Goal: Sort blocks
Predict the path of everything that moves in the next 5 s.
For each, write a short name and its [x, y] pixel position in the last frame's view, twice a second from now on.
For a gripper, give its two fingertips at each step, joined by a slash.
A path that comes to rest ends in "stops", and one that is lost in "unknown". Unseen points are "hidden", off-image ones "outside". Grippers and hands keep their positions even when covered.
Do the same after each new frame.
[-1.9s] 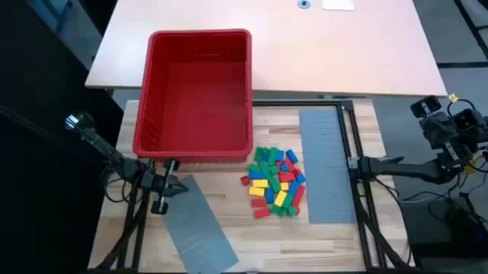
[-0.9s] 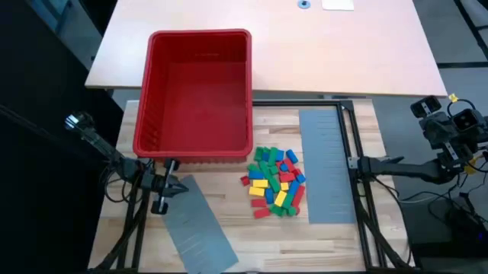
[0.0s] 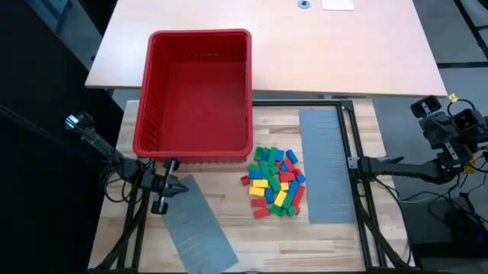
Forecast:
left gripper: [188, 189]/[188, 190] [188, 189]/[188, 190] [189, 188]/[188, 190] [190, 188]/[189, 190] [189, 187]/[188, 189] [176, 173]/[175, 175] [168, 153]/[167, 155] [171, 142]/[170, 144] [165, 135]/[165, 138] stops
right gripper: [421, 122]/[419, 124] [421, 121]/[420, 123] [423, 120]/[421, 122] [424, 119]/[422, 122] [424, 119]/[422, 122] [424, 119]/[423, 121] [417, 113]/[416, 116] [400, 105]/[398, 107] [347, 130]/[347, 132] [335, 150]/[335, 152] [323, 155]/[323, 158]

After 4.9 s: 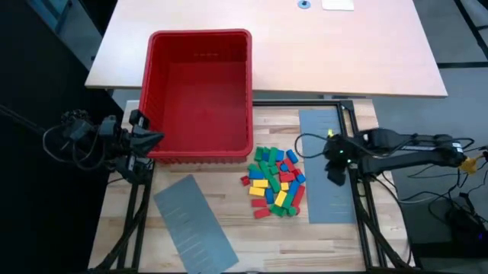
gray slotted sheet: [326, 166] [326, 166] [326, 166] [324, 177] [323, 187] [323, 205] [322, 219] [320, 223] stops
right gripper: [324, 155]/[324, 158] [319, 156]/[319, 159] [319, 161]/[319, 164] [317, 172]/[317, 175] [316, 183]/[316, 186] [317, 201]/[317, 204] [317, 215]/[317, 218] [317, 220]/[317, 223] [315, 241]/[316, 244] [313, 259]/[314, 262] [313, 266]/[314, 269]

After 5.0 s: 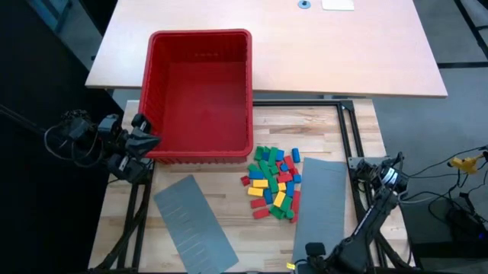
left gripper: [161, 139]/[160, 141] [156, 143]/[155, 145] [155, 145]/[154, 148] [156, 147]/[156, 150] [158, 148]/[157, 152] [160, 148]/[158, 155] [162, 148]/[158, 157] [163, 149]/[158, 157] [165, 150]/[158, 159] stops

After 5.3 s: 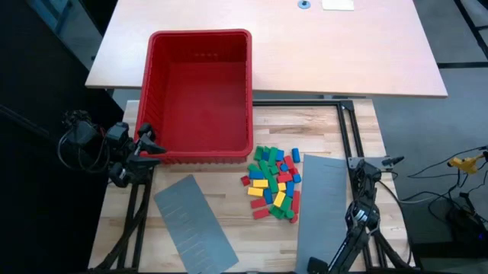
left gripper: [167, 151]/[161, 161] [169, 153]/[163, 164] [170, 155]/[166, 167] [172, 157]/[169, 170] [173, 158]/[170, 170] [173, 158]/[170, 170] [173, 158]/[170, 171] [174, 158]/[172, 172] stops

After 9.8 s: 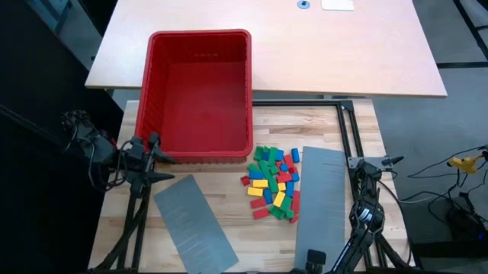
gray slotted sheet: [321, 211] [321, 211] [321, 208] [321, 207] [321, 207] [321, 207] [321, 207] [321, 207] [320, 210] [315, 215] [310, 218]
left gripper: [178, 161]/[175, 177] [178, 161]/[176, 177] [177, 161]/[176, 176] [179, 167]/[178, 180] [186, 182]/[186, 189] [191, 195]/[192, 198] [193, 197]/[193, 201] [194, 200]/[193, 203] [196, 202]/[195, 205] [200, 215]/[199, 218] [207, 230]/[205, 232]
right gripper: [313, 269]/[316, 272] [313, 269]/[316, 272] [312, 267]/[315, 270] [310, 265]/[315, 269] [306, 261]/[315, 267] [304, 255]/[316, 263] [311, 241]/[319, 247] [317, 228]/[322, 231] [316, 229]/[320, 232] [308, 237]/[312, 239] [300, 241]/[303, 244]

